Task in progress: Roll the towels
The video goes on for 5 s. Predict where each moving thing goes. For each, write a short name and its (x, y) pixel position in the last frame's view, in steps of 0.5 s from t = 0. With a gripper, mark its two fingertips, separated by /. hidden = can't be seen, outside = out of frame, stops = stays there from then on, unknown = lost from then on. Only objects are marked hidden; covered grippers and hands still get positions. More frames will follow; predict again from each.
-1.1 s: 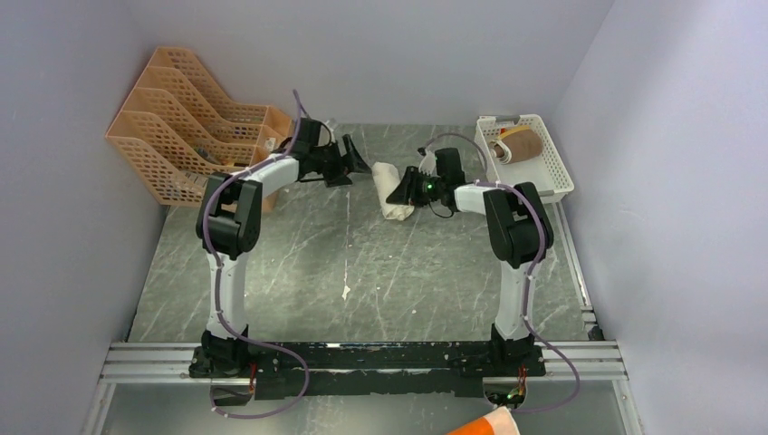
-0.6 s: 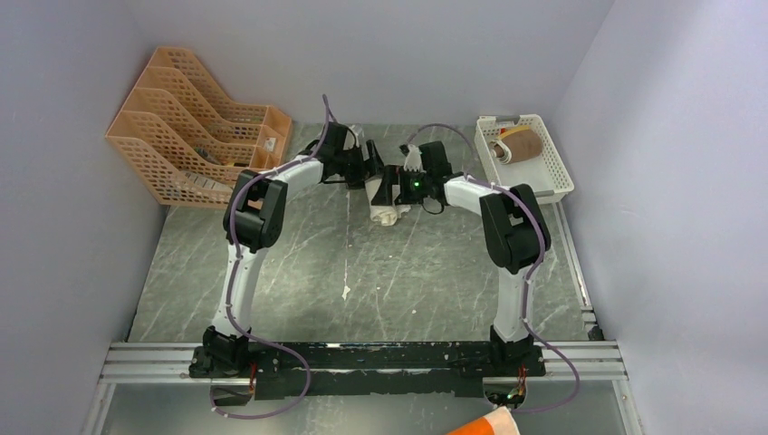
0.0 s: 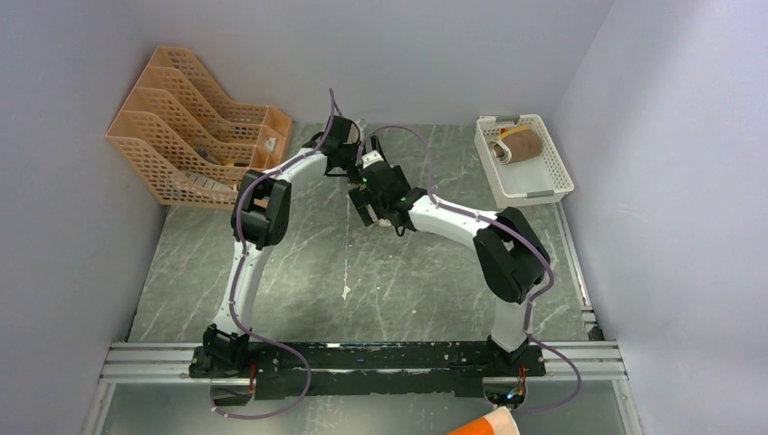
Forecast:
robot's left gripper: (373, 180)/(394, 173) (372, 181)/(392, 173) (370, 180)/(389, 172) (359, 177)/(379, 169) (328, 183)/(349, 171) (358, 186)/(376, 177) (357, 184)/(371, 178) (354, 184)/(370, 178) (356, 183)/(371, 177) (353, 182)/(369, 176) (343, 179)/(363, 170)
robot's right gripper: (368, 211)/(397, 196) (362, 202)/(392, 193) (371, 198)/(401, 194) (378, 200)/(383, 200) (375, 200)/(377, 202) (372, 202)/(374, 204) (369, 193)/(391, 191) (359, 197)/(387, 182) (363, 210)/(388, 191) (370, 198)/(396, 185) (376, 195)/(390, 191)

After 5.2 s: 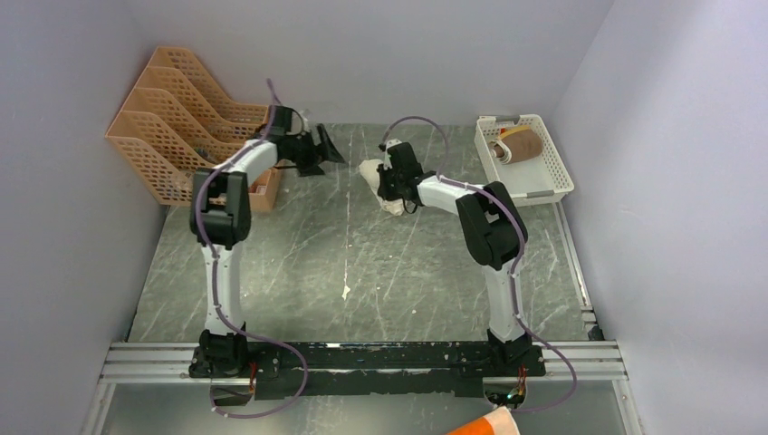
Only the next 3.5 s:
rolled white towel: (382, 187) (449, 169) (509, 157) (521, 176) (522, 175) stops
robot's left gripper: (323, 171)/(343, 159) (294, 155)/(312, 142) (297, 174)/(315, 161) (300, 178)/(316, 166) (300, 181)/(317, 168) (300, 181)/(317, 168) (296, 180)/(314, 170) (281, 142)/(309, 148)
robot's right gripper: (382, 195)/(384, 194) (443, 159)/(447, 160) (506, 171)/(508, 175) (522, 175)/(522, 180) (522, 165)/(522, 171) (529, 146)/(533, 177) (478, 131)/(496, 160) (421, 163)/(458, 166)

